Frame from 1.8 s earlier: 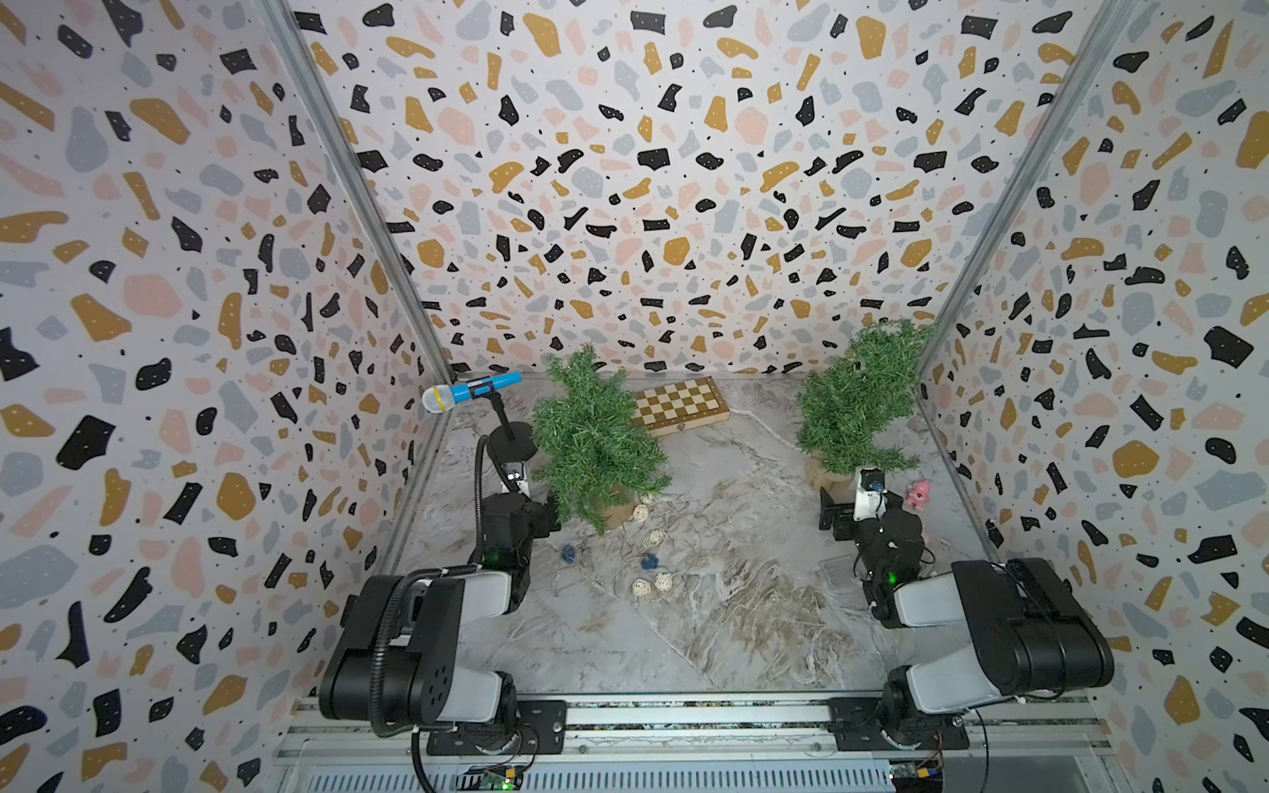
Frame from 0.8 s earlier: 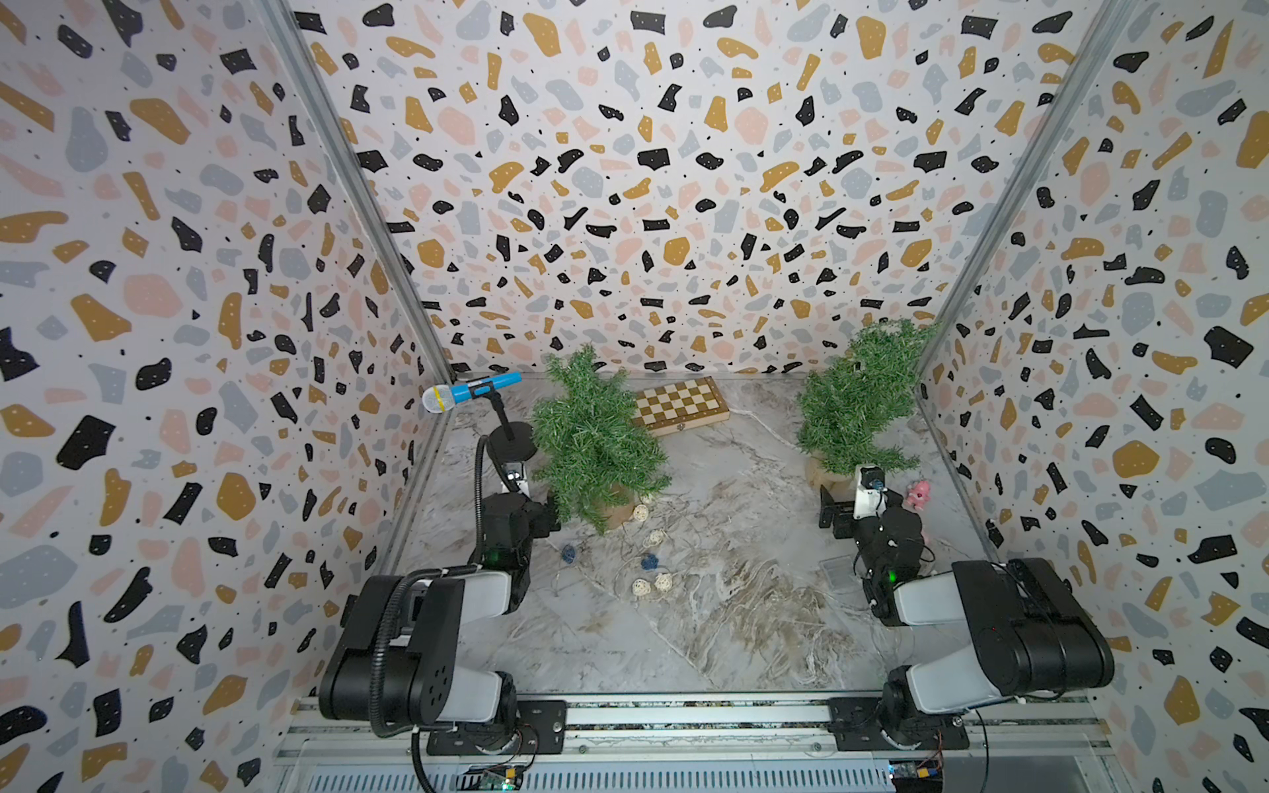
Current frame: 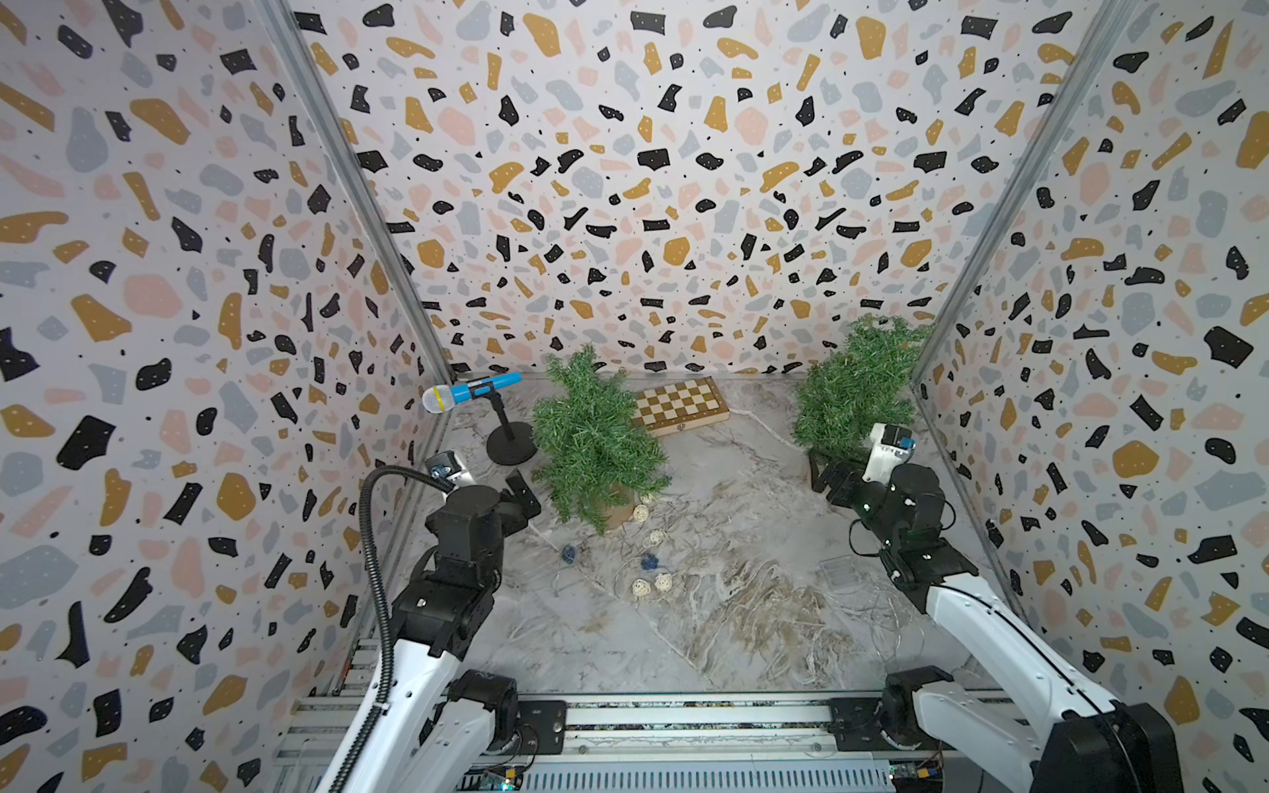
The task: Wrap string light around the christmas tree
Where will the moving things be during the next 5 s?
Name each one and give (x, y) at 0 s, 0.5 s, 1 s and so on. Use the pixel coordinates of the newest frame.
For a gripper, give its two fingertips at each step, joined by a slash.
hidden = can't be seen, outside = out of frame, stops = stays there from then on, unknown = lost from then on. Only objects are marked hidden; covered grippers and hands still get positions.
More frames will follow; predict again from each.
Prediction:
string light with blue and cream balls: (634, 555) (634, 555) (634, 555) (618, 552) (584, 544) (538, 534) (521, 528) (520, 504) (522, 497) (536, 508) (589, 517)
robot's left gripper: (463, 500)/(517, 474) (475, 575)/(520, 547) (531, 586)/(571, 571) (537, 546)/(538, 546) (472, 475)/(472, 475) (433, 425)/(433, 425) (446, 413)/(447, 413) (454, 409)/(455, 409) (458, 410)/(459, 410) (469, 418)/(469, 418) (459, 456)/(460, 456)
robot's right gripper: (811, 451)/(845, 461) (695, 519)/(731, 511) (659, 563)/(687, 545) (660, 555)/(689, 537) (663, 544)/(691, 529) (617, 579)/(645, 545) (566, 595)/(598, 552) (528, 574)/(557, 541) (558, 584)/(590, 547) (560, 559)/(563, 555) (645, 538)/(646, 538)

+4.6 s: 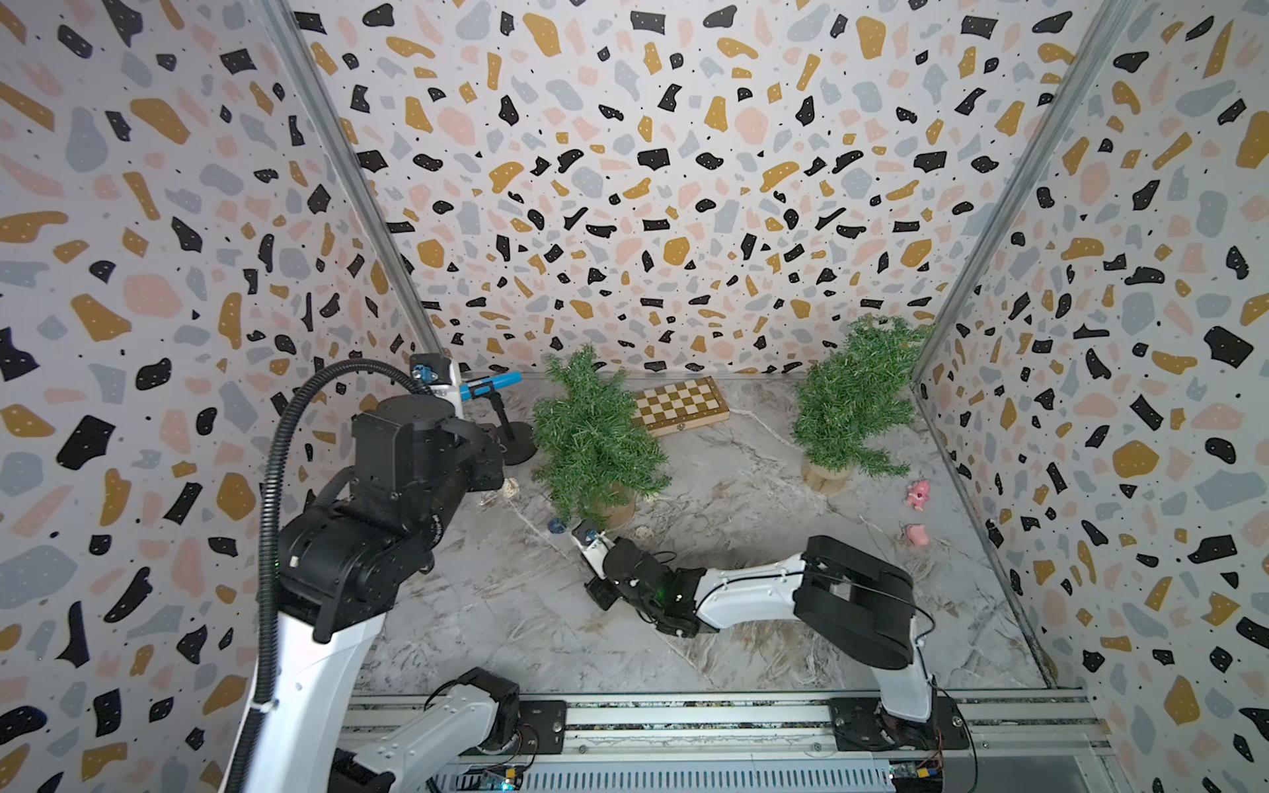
string light with blue and cream balls: (543, 515) (601, 517) (631, 514) (640, 522) (635, 518) (638, 502) (639, 484) (633, 455) (615, 436) (600, 426) (599, 418)
robot's left gripper: (474, 426)/(474, 426) (460, 471)/(460, 471) (537, 551)/(537, 551) (554, 561)/(569, 556) (519, 509)/(563, 503) (600, 465)/(640, 487) (638, 472)/(643, 477) (598, 461)/(599, 461) (527, 428)/(528, 428) (515, 415)/(516, 415) (512, 404)/(512, 404)
robot's right gripper: (581, 556)/(582, 555) (660, 530)/(661, 529) (698, 467)/(699, 466) (672, 422)/(673, 421) (642, 391)/(643, 390) (653, 347)/(654, 346) (670, 325)/(671, 324) (672, 314)/(673, 313) (643, 290)/(644, 289) (624, 296)/(624, 296) (608, 290)/(609, 289)

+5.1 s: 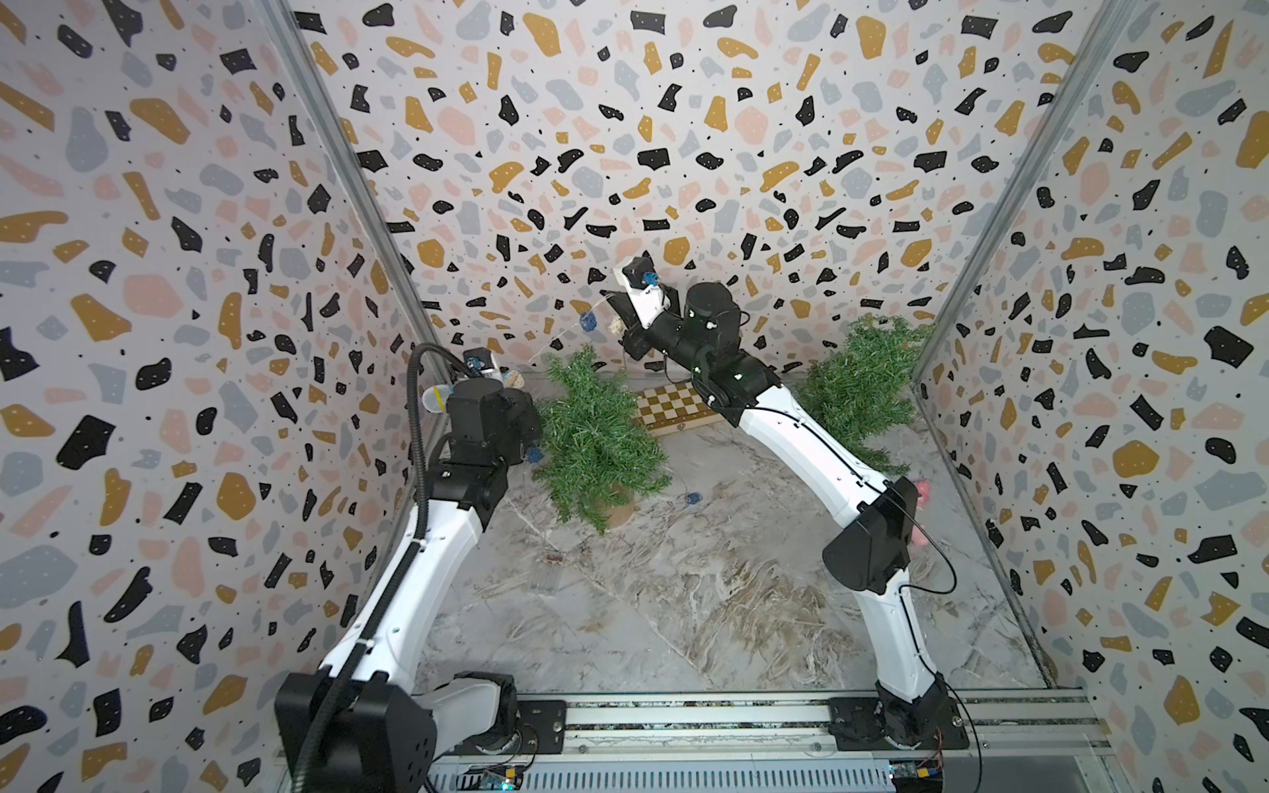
string light with blue and cream balls: (599, 416) (605, 420) (615, 425) (625, 436) (634, 440) (650, 446) (658, 446) (662, 451) (668, 460) (673, 470) (680, 474)
robot's left gripper: (512, 398)/(512, 398) (532, 390)/(532, 390) (541, 407)/(557, 401) (513, 419)/(539, 410) (504, 448)/(532, 440) (632, 495)/(666, 511) (689, 441)/(724, 462) (716, 425)/(717, 425) (714, 420)/(714, 420) (722, 419)/(722, 419) (728, 424)/(729, 424)
robot's right gripper: (608, 295)/(608, 294) (623, 315)/(623, 315) (652, 336)/(653, 335) (678, 339)/(679, 338) (702, 356)/(703, 355) (704, 356)/(705, 356) (698, 368)/(699, 367) (692, 374)/(693, 374) (708, 381)/(728, 374) (732, 457)/(762, 442) (695, 480)/(720, 461)

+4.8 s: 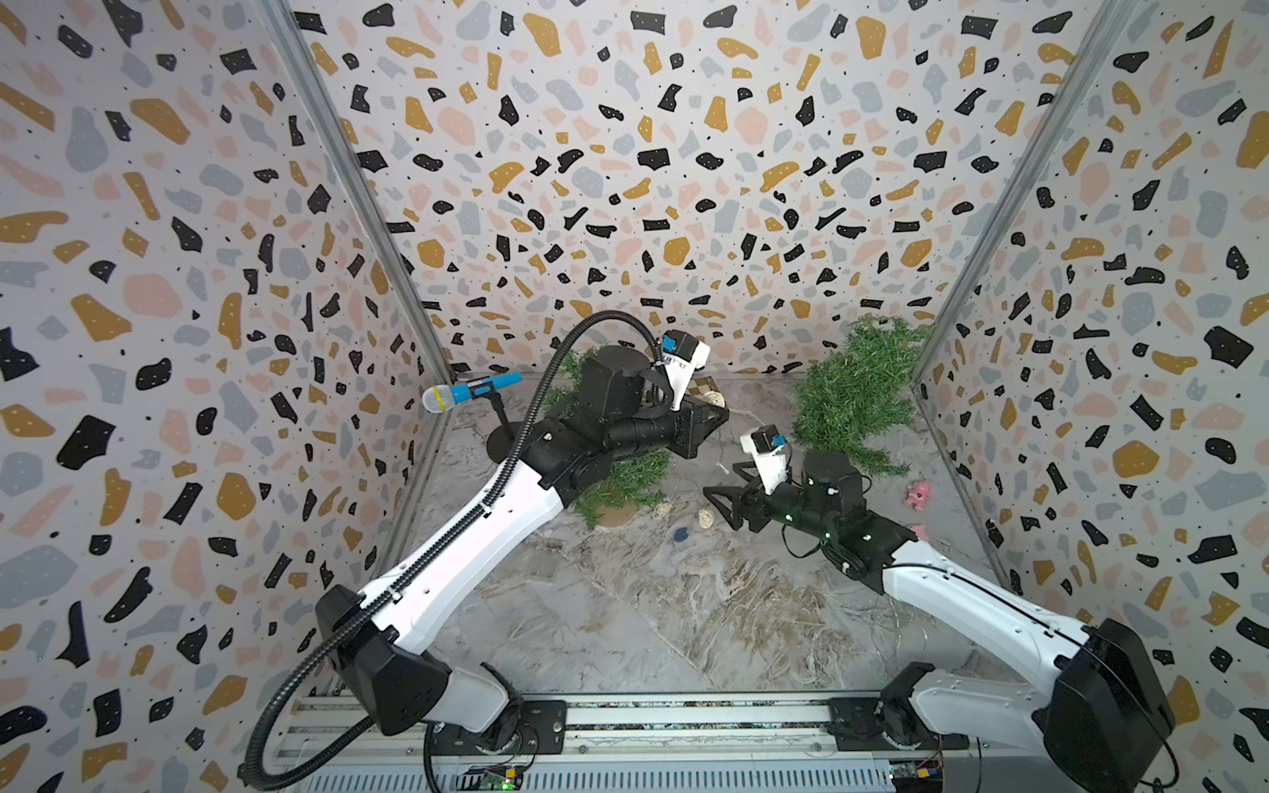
robot's right gripper: (706, 489)/(734, 468) (711, 460)/(717, 457) (795, 416)/(796, 416) (752, 450)/(762, 447) (743, 492)/(767, 484) (732, 500)/(750, 493) (681, 505)/(697, 497) (682, 487)/(701, 479) (676, 479)/(685, 476) (686, 447)/(687, 447) (715, 470)/(716, 470)

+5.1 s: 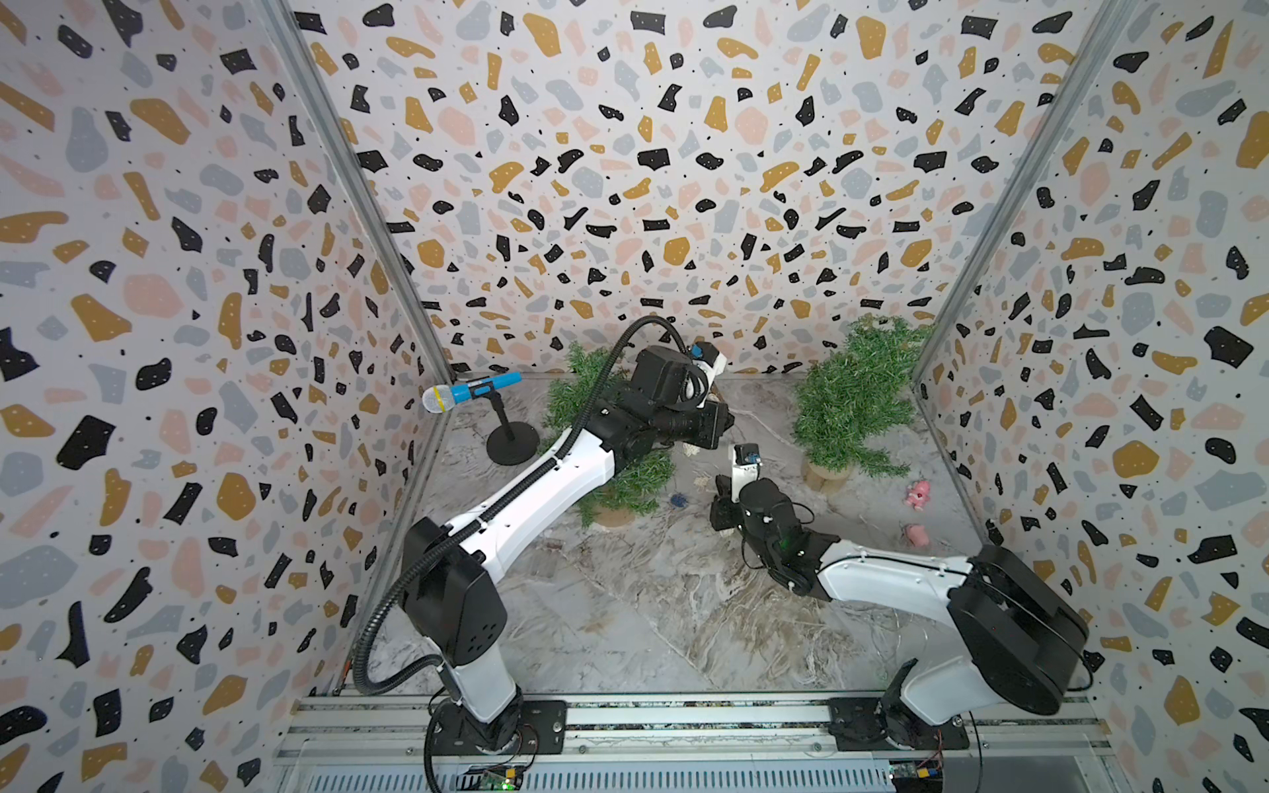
string light with blue and cream balls: (684, 466) (704, 479) (718, 494) (710, 513) (710, 516) (712, 513) (700, 527) (694, 529) (685, 535) (676, 541) (660, 531)
robot's left gripper: (733, 421)/(733, 421) (729, 420)/(730, 420) (730, 421)/(730, 421) (729, 434)/(729, 434) (727, 449)/(727, 449) (714, 464)/(722, 467) (656, 509)/(687, 527) (674, 534)/(700, 561) (686, 547)/(686, 547) (640, 574)/(640, 574) (556, 562)/(556, 562)
robot's right gripper: (718, 478)/(718, 478) (743, 516)/(744, 516) (794, 516)/(796, 516) (720, 558)/(744, 538) (710, 475)/(745, 457) (740, 455)/(741, 454) (713, 503)/(713, 503) (676, 519)/(676, 519) (681, 482)/(681, 482) (670, 485)/(675, 485) (664, 482)/(676, 480)

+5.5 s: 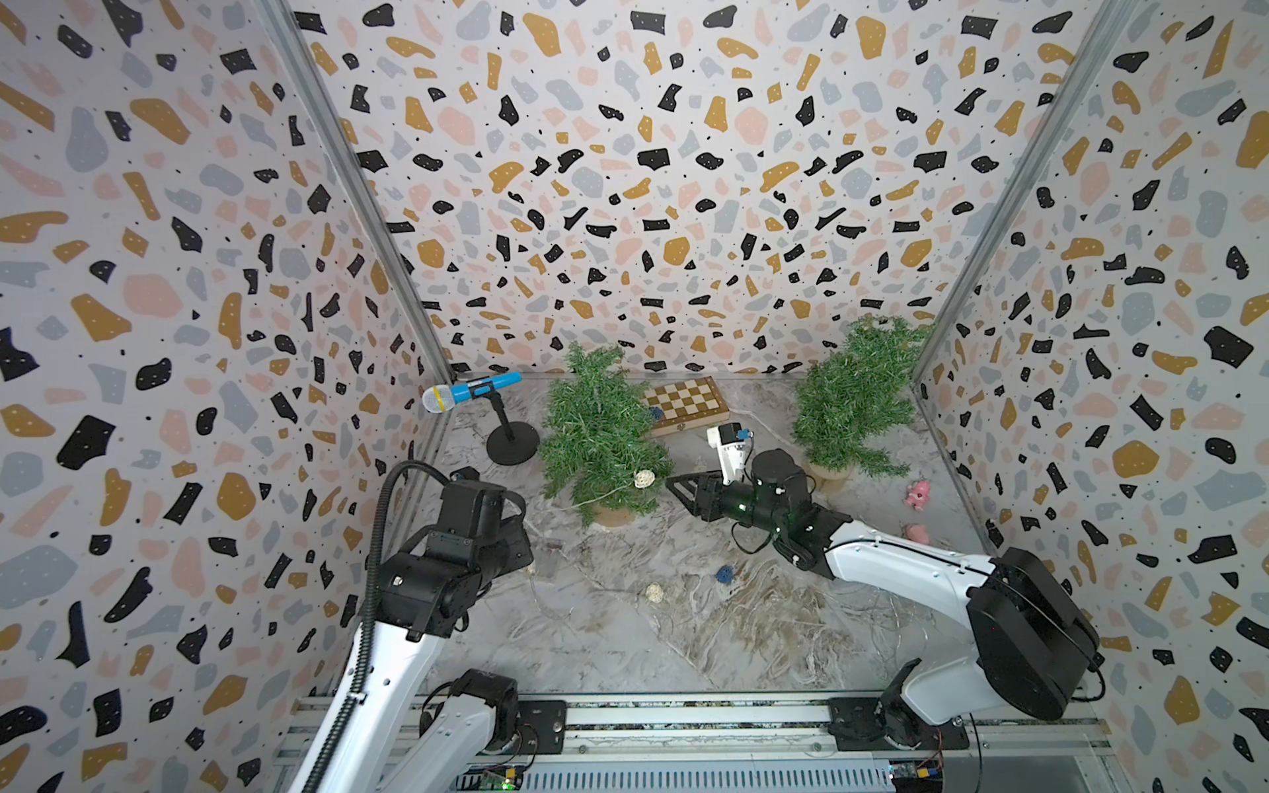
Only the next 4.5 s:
string light with blue and cream balls: (644, 521) (638, 519) (633, 516) (627, 513) (627, 511) (627, 510) (627, 510) (627, 508) (631, 500) (628, 476)
robot's left gripper: (508, 539)/(509, 539) (503, 519)/(503, 519) (508, 513)/(508, 513) (508, 509)/(508, 509) (508, 504)/(509, 504) (510, 502)/(510, 502) (512, 501)/(512, 501) (510, 497)/(510, 497) (509, 512)/(509, 512) (518, 508)/(518, 507)
robot's right gripper: (667, 481)/(680, 479) (675, 484)/(691, 479) (661, 546)/(685, 524) (651, 626)/(679, 586) (643, 615)/(666, 583) (653, 597)/(661, 587) (625, 596)/(655, 558) (629, 585)/(643, 568) (671, 539)/(679, 531) (660, 392)/(671, 383)

